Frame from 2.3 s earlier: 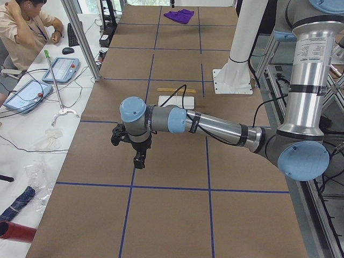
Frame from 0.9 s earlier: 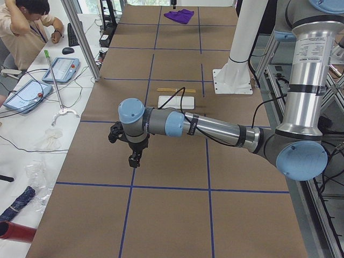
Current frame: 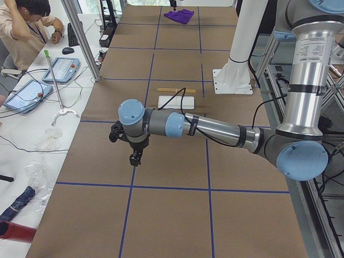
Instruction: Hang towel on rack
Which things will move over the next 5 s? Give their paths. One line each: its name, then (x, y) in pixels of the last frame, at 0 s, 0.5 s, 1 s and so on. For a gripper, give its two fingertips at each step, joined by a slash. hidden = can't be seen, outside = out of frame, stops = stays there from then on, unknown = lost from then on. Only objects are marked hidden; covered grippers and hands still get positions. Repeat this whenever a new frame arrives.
purple towel: (180, 16) (180, 16) (180, 16) (180, 16) (180, 16) (177, 16) (171, 15) (165, 14) (165, 27) (167, 43) (169, 48)
left gripper: (133, 166)/(137, 164) (133, 166)/(137, 164) (133, 166)/(137, 164) (133, 166)/(137, 164) (133, 166)/(137, 164) (133, 163)/(136, 162) (133, 158)/(136, 157) (132, 153)/(136, 151) (135, 118)/(138, 117) (138, 77)/(141, 75) (146, 61)/(150, 60)
right gripper: (174, 11)/(175, 10) (177, 11)/(178, 10) (179, 11)/(181, 10) (180, 12)/(181, 11) (179, 13)/(181, 12) (177, 12)/(178, 11) (170, 7)/(172, 7) (164, 2)/(165, 2) (165, 13)/(166, 13) (168, 27)/(170, 27) (170, 33)/(172, 33)

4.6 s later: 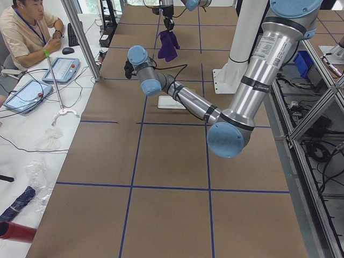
purple towel: (168, 46) (169, 49) (171, 52) (173, 55) (173, 56) (173, 56) (173, 58) (173, 62) (174, 68) (174, 79) (174, 89)
left gripper: (139, 67)/(142, 66) (149, 59)/(152, 59) (159, 52)/(163, 51) (168, 44)/(172, 44) (169, 42)/(173, 42) (170, 42)/(173, 42) (171, 43)/(173, 43) (171, 47)/(173, 47) (171, 53)/(174, 53) (171, 67)/(174, 67) (171, 80)/(174, 80)
right gripper: (168, 31)/(170, 31) (171, 34)/(173, 34) (173, 37)/(175, 37) (175, 39)/(177, 39) (175, 40)/(177, 40) (175, 41)/(177, 41) (175, 38)/(178, 38) (173, 32)/(178, 33) (172, 28)/(178, 29) (171, 26)/(176, 27) (170, 24)/(173, 25)

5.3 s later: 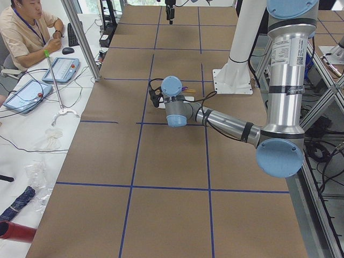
left gripper: (171, 89)/(174, 89) (167, 100)/(171, 100) (163, 112)/(168, 112) (152, 144)/(156, 143) (140, 176)/(143, 174) (148, 188)/(150, 186) (153, 185)/(155, 183) (155, 181)/(157, 179) (153, 178)/(155, 176) (150, 174)/(152, 172) (148, 172)/(150, 170)
right gripper: (170, 23)/(171, 24) (168, 19)/(169, 20) (166, 15)/(167, 17) outside outside outside outside (170, 2)/(171, 2) stops

